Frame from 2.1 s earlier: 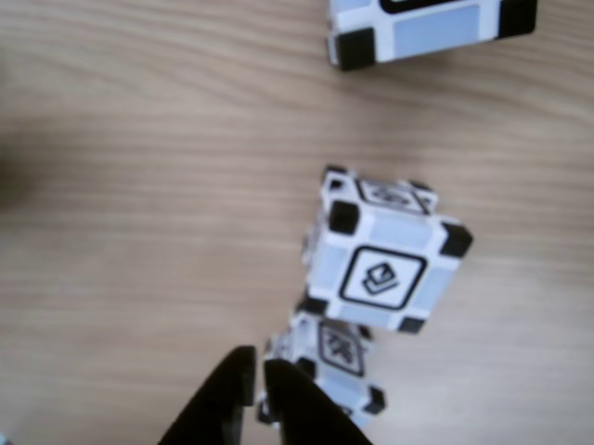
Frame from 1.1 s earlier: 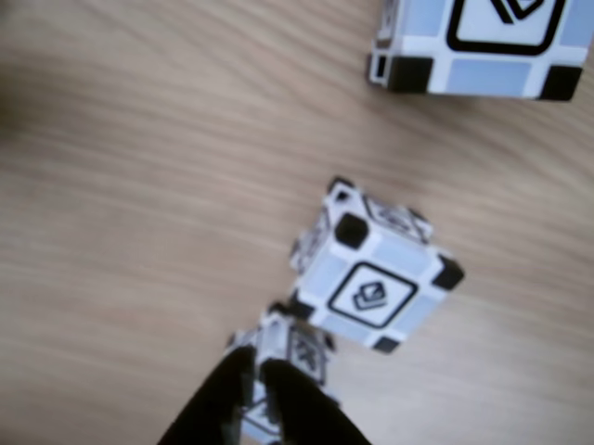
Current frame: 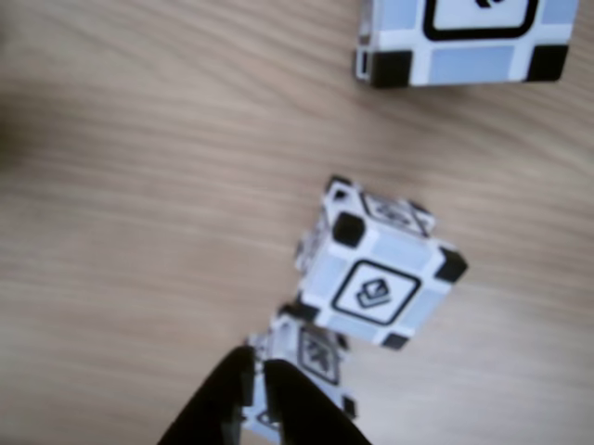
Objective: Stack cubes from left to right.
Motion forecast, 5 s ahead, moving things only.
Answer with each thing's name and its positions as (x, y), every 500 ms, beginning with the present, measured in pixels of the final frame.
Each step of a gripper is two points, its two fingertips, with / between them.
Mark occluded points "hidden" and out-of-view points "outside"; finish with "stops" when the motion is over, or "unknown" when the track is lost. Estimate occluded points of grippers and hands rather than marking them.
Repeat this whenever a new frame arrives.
white cube with paperclip symbol: (466, 37) (395, 98) (324, 159) (301, 179) (321, 191) (367, 225) (396, 277) (425, 330) (446, 360) (464, 370) (423, 367)
white cube with overlapping diamonds symbol: (379, 264) (326, 297) (274, 330) (252, 340) (280, 357) (302, 384) (293, 403) (285, 422) hidden hidden hidden
black robot gripper: (244, 349)/(274, 362) (244, 349)/(275, 362) (245, 349)/(275, 362) (245, 349)/(403, 373) (245, 349)/(592, 397) (245, 349)/(592, 406) (245, 349)/(592, 407) (245, 349)/(592, 408) (245, 349)/(592, 408) (245, 349)/(592, 407) (243, 349)/(556, 390)

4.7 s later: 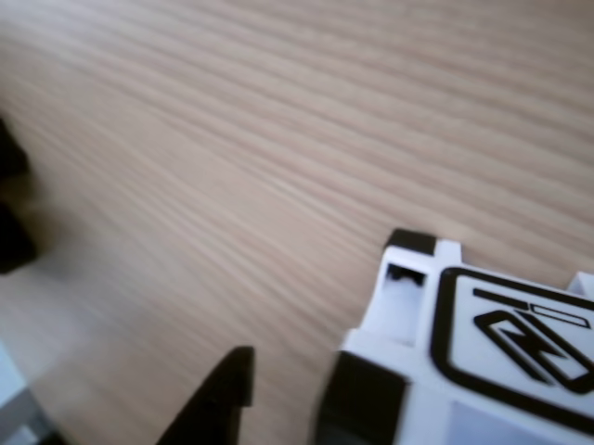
white cube with paperclip symbol: (473, 363) (390, 369) stops
white cube with overlapping diamonds symbol: hidden hidden hidden (295, 366) (302, 271) (350, 125) (398, 31) (414, 18) (366, 10) (342, 9) (404, 14)
black robot gripper: (244, 349)/(592, 403) (242, 349)/(531, 382) stops

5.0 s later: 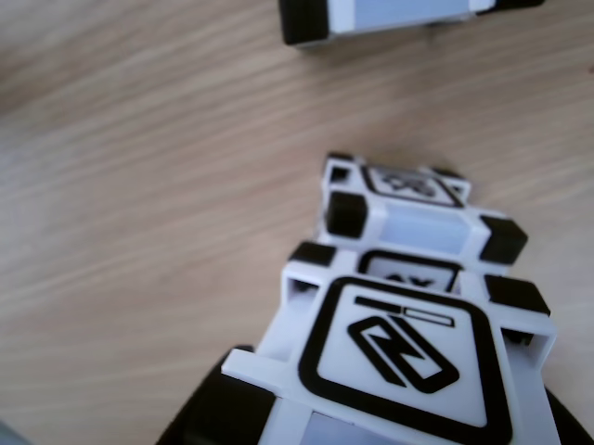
white cube with paperclip symbol: (392, 369) (392, 369) (423, 360) (447, 353) (426, 360) (329, 391) hidden hidden hidden hidden hidden
white cube with overlapping diamonds symbol: (404, 14) (420, 15) (423, 15) (428, 16) (428, 32) (366, 100) (408, 193) (450, 286) (477, 341) (468, 350) (458, 360)
black robot gripper: (243, 349)/(533, 382) (243, 349)/(533, 382) (244, 349)/(567, 395) (245, 349)/(592, 406) stops

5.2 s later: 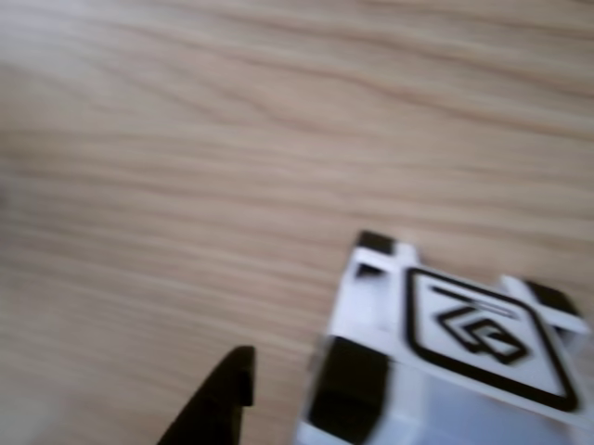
white cube with paperclip symbol: hidden hidden hidden hidden hidden hidden (247, 238) (271, 232) (308, 207) (327, 207) (344, 215)
white cube with overlapping diamonds symbol: (455, 363) (422, 361) (390, 358) (390, 358) (390, 358) (390, 358) stops
black robot gripper: (244, 349)/(592, 404) (243, 349)/(559, 392) (241, 349)/(524, 380) (241, 349)/(524, 380) (241, 349)/(524, 380) (242, 349)/(525, 380) (242, 349)/(525, 380) (242, 349)/(525, 380) (243, 349)/(526, 380) (243, 349)/(526, 380) (244, 349)/(535, 382)

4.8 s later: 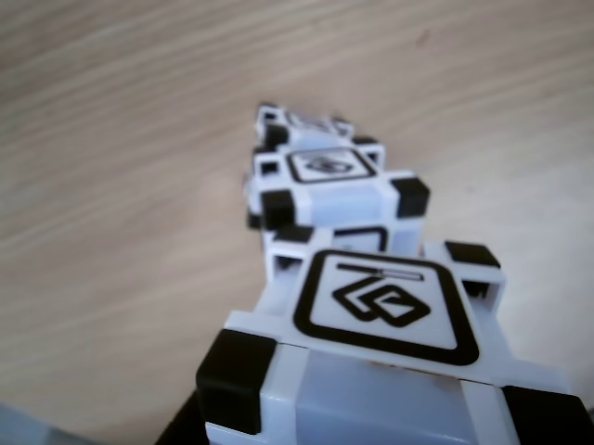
white cube with paperclip symbol: (341, 213) (350, 217) (355, 232) (375, 256) (439, 301) (434, 294) (397, 264) (362, 255) (328, 323) (301, 378) (304, 376)
white cube with overlapping diamonds symbol: (392, 358) (399, 358) (423, 362) (450, 373) (483, 399) (481, 394) (459, 374) (429, 365) (363, 405) (310, 438) (314, 437)
black robot gripper: (243, 349)/(526, 380) (244, 349)/(548, 384) (245, 349)/(573, 395) (245, 349)/(592, 405) (245, 349)/(592, 408) (246, 349)/(592, 408) (246, 349)/(592, 407) (246, 348)/(563, 401) (245, 348)/(407, 378) (245, 348)/(279, 360) (245, 349)/(276, 362)

